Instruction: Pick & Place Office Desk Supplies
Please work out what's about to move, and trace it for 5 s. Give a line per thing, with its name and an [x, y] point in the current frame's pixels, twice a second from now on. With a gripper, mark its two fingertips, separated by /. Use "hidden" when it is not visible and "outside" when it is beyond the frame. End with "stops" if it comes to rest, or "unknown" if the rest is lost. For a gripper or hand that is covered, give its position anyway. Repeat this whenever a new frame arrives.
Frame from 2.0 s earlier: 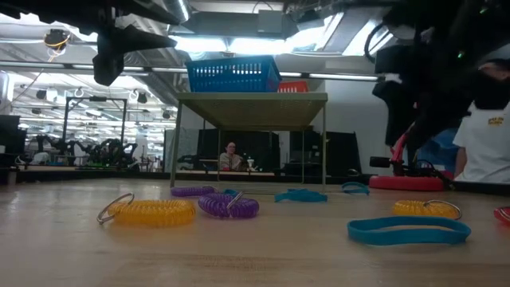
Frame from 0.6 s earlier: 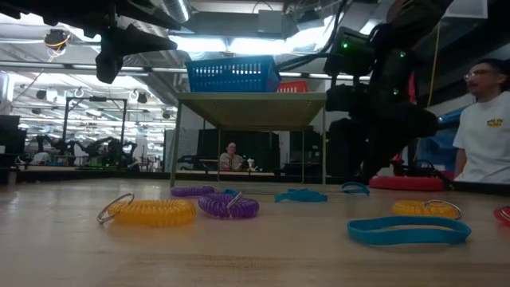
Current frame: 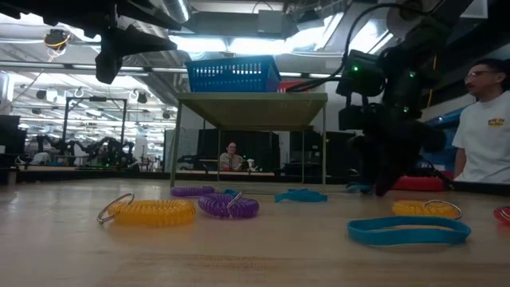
blue rubber band: [359, 188] [360, 189] [370, 186] [386, 114] [357, 64] [299, 58] [241, 52] hidden hidden hidden hidden
left gripper: [178, 46]/[182, 27] [178, 47]/[182, 29] [178, 48]/[182, 30] [178, 49]/[182, 30] [178, 45]/[182, 27] [180, 40]/[182, 21] [181, 35]/[182, 15] stops
right gripper: [379, 196]/[363, 188] [368, 196]/[362, 190] [376, 185]/[372, 181] [386, 116]/[382, 112] [353, 67]/[350, 63] [295, 55]/[295, 52] [237, 42]/[239, 41] [227, 42]/[235, 49] [226, 39]/[240, 53] [217, 18]/[231, 29] outside

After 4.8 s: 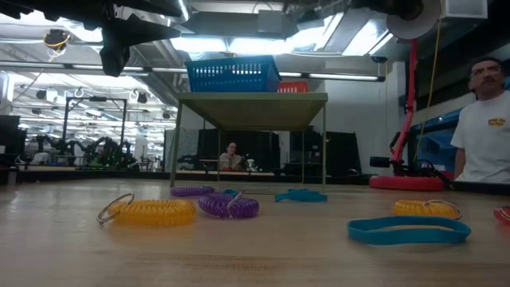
blue rubber band: [409, 230] [409, 230] [409, 230] [409, 230] [408, 230] [408, 230] [407, 230] [407, 230] [407, 230] [404, 229] [398, 227]
right gripper: outside [390, 117]/[386, 112] [390, 154]/[385, 148] [410, 200]/[401, 191] [413, 218]/[405, 207] [411, 228]/[404, 217] [401, 217]/[402, 208] [380, 175]/[396, 170] [386, 219]/[388, 212] [387, 224]/[389, 217] [387, 223]/[390, 218]

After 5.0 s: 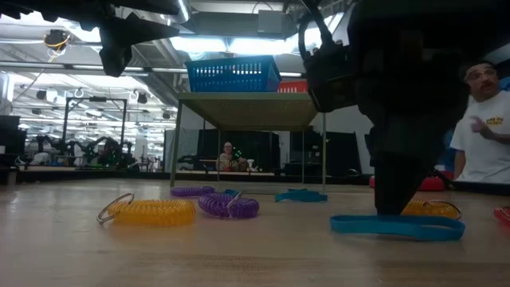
blue rubber band: [398, 227] [394, 225] [394, 225] [394, 225] [393, 226] [382, 222] [237, 43] hidden [211, 22] hidden hidden
right gripper: [387, 223]/[390, 218] [377, 216]/[381, 211] [349, 175]/[351, 170] [420, 234]/[394, 223] [389, 242]/[386, 234] [356, 228]/[356, 222] [217, 29]/[221, 28] outside [202, 9]/[206, 10] [215, 45]/[221, 48] [223, 57]/[234, 65]

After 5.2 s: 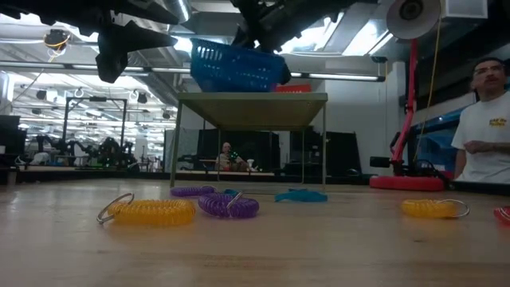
left gripper: [178, 41]/[179, 21] [178, 41]/[179, 21] [178, 41]/[179, 21] outside outside outside outside outside [214, 120]/[227, 114] [211, 181]/[228, 172] [208, 193]/[226, 187]
right gripper: [226, 57]/[239, 66] [220, 45]/[230, 56] [211, 16]/[224, 16] outside outside outside outside outside outside outside outside

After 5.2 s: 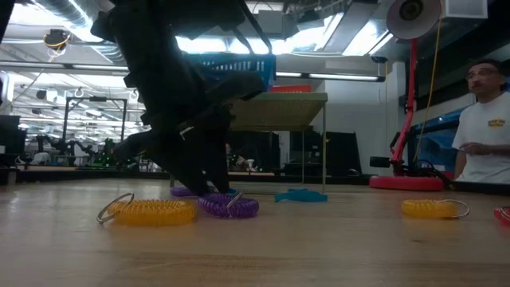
blue rubber band: [226, 194] [226, 194] [228, 193] [231, 192] [233, 191] [274, 198] [284, 199] stops
left gripper: [207, 197]/[226, 193] [218, 185]/[241, 174] [216, 190]/[237, 183] [215, 195]/[233, 193] [223, 195]/[231, 194] [283, 183]/[289, 181] [341, 131]/[346, 127] [337, 118]/[342, 113] [311, 146]/[319, 140] [289, 184]/[301, 175] [278, 208]/[292, 197]

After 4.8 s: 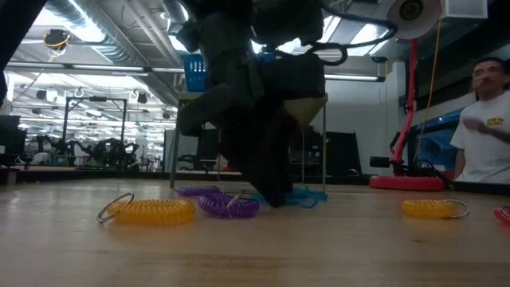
blue rubber band: [284, 200] [284, 200] [283, 201] [285, 199] [295, 187] [306, 176] [306, 107] [309, 41] hidden hidden hidden
left gripper: [277, 207]/[290, 197] [281, 208]/[295, 198] [285, 210]/[299, 199] [292, 207]/[306, 196] [312, 187]/[322, 179] [331, 167]/[338, 163] [330, 93]/[335, 89] [331, 30]/[336, 26] outside outside [246, 23]/[241, 10]

